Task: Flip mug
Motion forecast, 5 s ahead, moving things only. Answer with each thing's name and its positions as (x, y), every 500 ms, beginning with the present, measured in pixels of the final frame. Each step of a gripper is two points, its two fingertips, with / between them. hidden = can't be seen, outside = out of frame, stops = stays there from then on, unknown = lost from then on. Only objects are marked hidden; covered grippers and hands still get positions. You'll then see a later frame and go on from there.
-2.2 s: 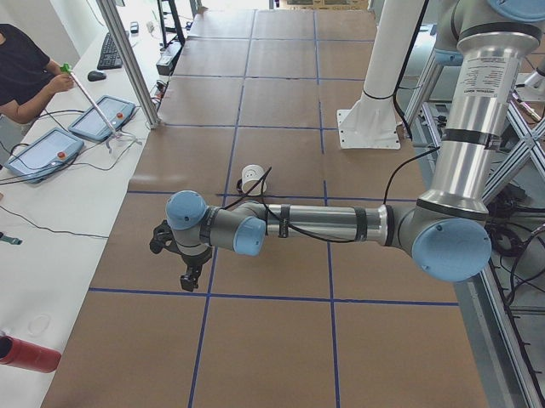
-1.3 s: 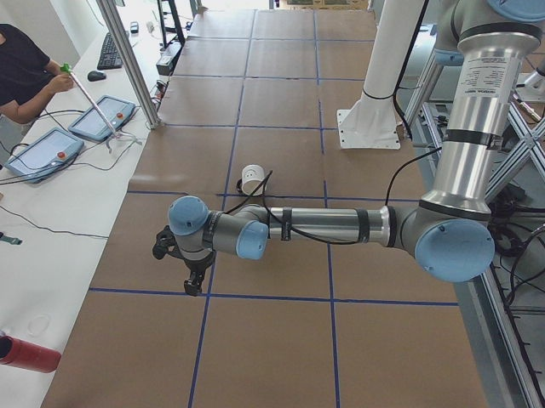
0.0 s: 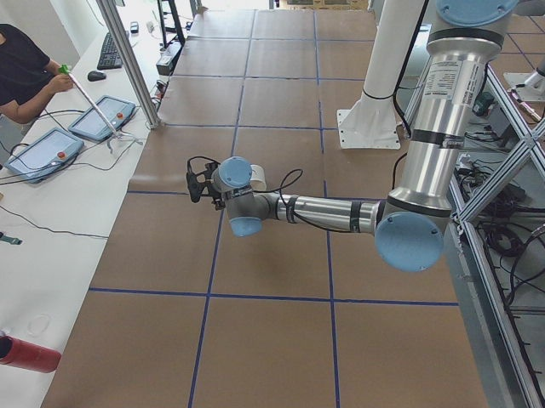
white mug with black handle: (252, 179) (252, 179) (252, 179) (252, 179) (252, 179) (246, 169) (241, 158) (239, 148) (245, 137) (251, 127) (258, 121)
black robot gripper: (219, 208)/(222, 202) (228, 199)/(232, 194) (238, 191)/(242, 186) (246, 183)/(251, 178) (247, 183)/(252, 178) (242, 172)/(247, 168) (237, 161)/(242, 157) (236, 149)/(240, 145) (242, 136)/(246, 132) (249, 122)/(252, 119) (256, 114)/(259, 111)

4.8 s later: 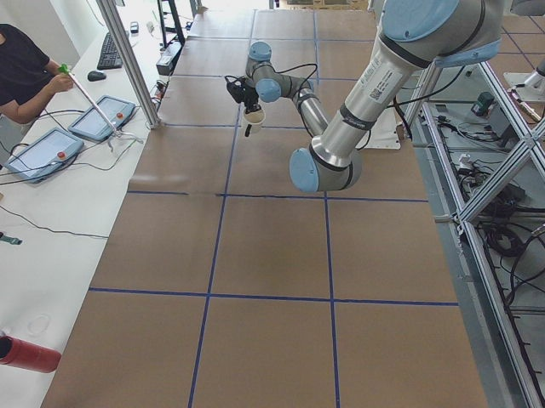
white mug with black handle: (254, 122) (263, 120) (273, 119) (277, 118) stops
black robot gripper: (252, 115)/(255, 111) (261, 114)/(264, 111) (270, 113)/(274, 110) (273, 113)/(277, 109) (274, 114)/(278, 109) (260, 111)/(263, 106) (245, 108)/(248, 102) (225, 128)/(229, 124) (198, 193)/(204, 192) (197, 257)/(203, 256) (242, 309)/(245, 305)

